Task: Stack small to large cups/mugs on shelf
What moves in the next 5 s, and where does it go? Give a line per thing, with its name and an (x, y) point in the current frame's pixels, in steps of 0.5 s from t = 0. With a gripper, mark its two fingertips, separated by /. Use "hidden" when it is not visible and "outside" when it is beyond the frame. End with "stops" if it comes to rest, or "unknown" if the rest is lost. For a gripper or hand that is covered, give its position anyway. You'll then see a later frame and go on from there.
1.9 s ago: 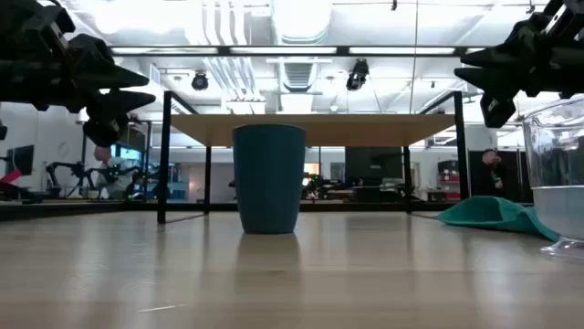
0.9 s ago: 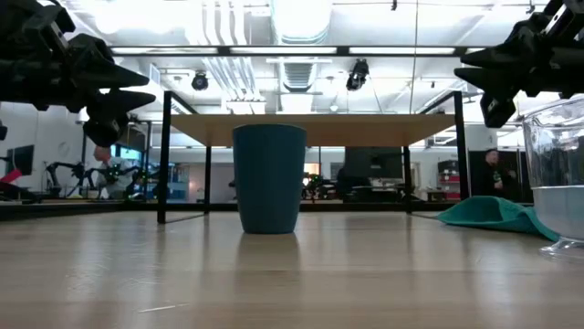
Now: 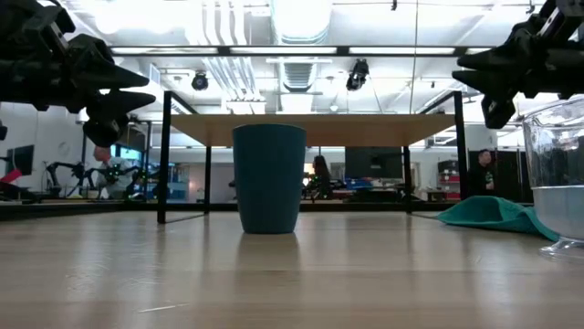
robot's left gripper: (151, 104)/(146, 92) (151, 104)/(146, 91) (153, 95)/(147, 82) (153, 91)/(148, 78) (159, 84)/(154, 71) outside outside (255, 1)/outside (266, 74)/(264, 67) outside outside
robot's right gripper: (457, 64)/(453, 74) (456, 65)/(452, 74) (456, 65)/(452, 74) (456, 64)/(452, 73) (456, 54)/(452, 64) outside outside outside/(419, 3) (420, 3)/(416, 12) outside/(400, 3) (345, 94)/(340, 100)

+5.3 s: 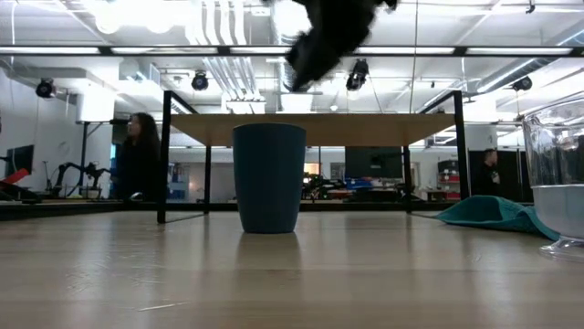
dark teal cup: (269, 177) (269, 177) (269, 177) (269, 177) (269, 177) (271, 171) (288, 115) (300, 43) (278, 44) (272, 65) (295, 75)
robot's right gripper: (300, 82)/(295, 88) (290, 103)/(283, 103) (293, 112)/(285, 112) (300, 118)/(291, 119) (296, 133)/(287, 132) (297, 150)/(294, 150) (282, 89)/(282, 89) outside (299, 20)/(299, 20) (279, 49)/(279, 49) (282, 51)/(282, 51)

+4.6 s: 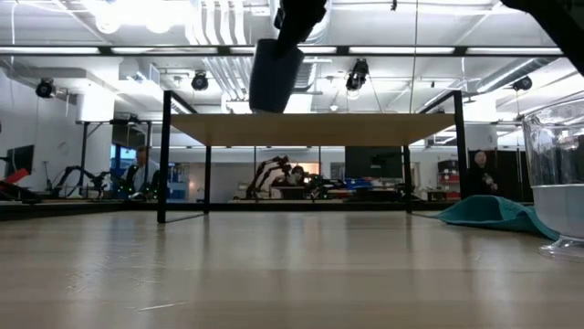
dark teal cup: (275, 76) (300, 75) (347, 39) (365, 59) (383, 79) (388, 85) (381, 84) (384, 85) (398, 86) stops
robot's right gripper: (279, 55)/(279, 55) (301, 56)/(301, 56) (346, 18)/(346, 18) (387, 55)/(387, 55) (390, 73)/(390, 73) (383, 58)/(383, 59) (382, 69)/(382, 69) (374, 66)/(374, 67) (393, 69)/(392, 71) (377, 68)/(375, 72) (379, 45)/(377, 50)

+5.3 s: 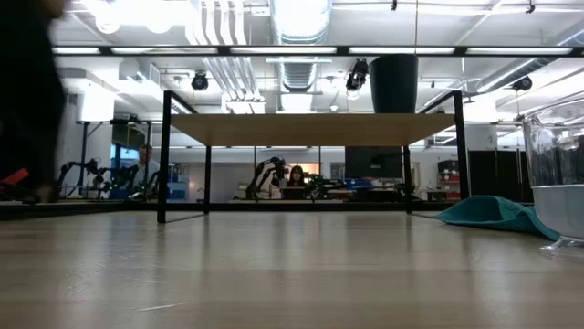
robot's left gripper: outside outside (96, 20)/(93, 10) outside outside outside outside outside outside outside outside
robot's right gripper: outside/(382, 1) outside outside outside outside stops

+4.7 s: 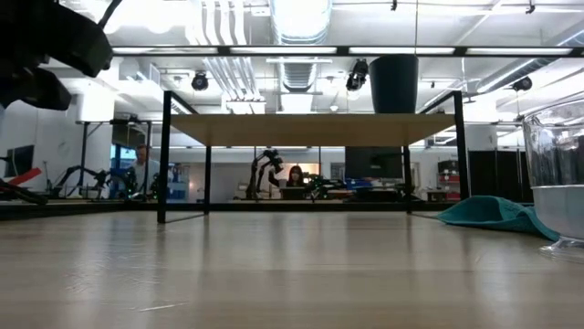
light blue mug: (0, 123) (86, 38) (193, 51) (283, 66) (294, 82) (300, 89) stops
robot's left gripper: outside (97, 41)/(97, 40) (233, 38)/(233, 38) (274, 66)/(274, 66) (283, 77)/(283, 77) (291, 76)/(293, 73) (301, 69)/(303, 65) outside outside outside outside

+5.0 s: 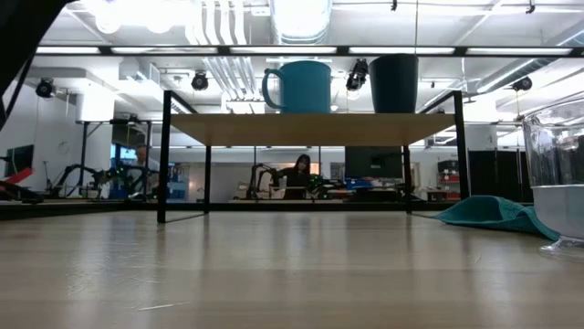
clear footed glass mug: (564, 175) (564, 175) (564, 175) (566, 175) (567, 175) (569, 175) (573, 175) (540, 114) (443, 41) (313, 4) (253, 24)
teal cloth: (511, 216) (511, 216) (511, 216) (511, 216) (511, 216) (511, 216) (511, 216) (522, 205) (526, 207) (524, 215) (524, 215)
robot's left gripper: outside outside (519, 1)/outside outside (530, 93)/(506, 106) (546, 83)/(527, 95) (537, 94)/(532, 97) (539, 113)/(538, 113) (399, 18)/(399, 18) outside outside

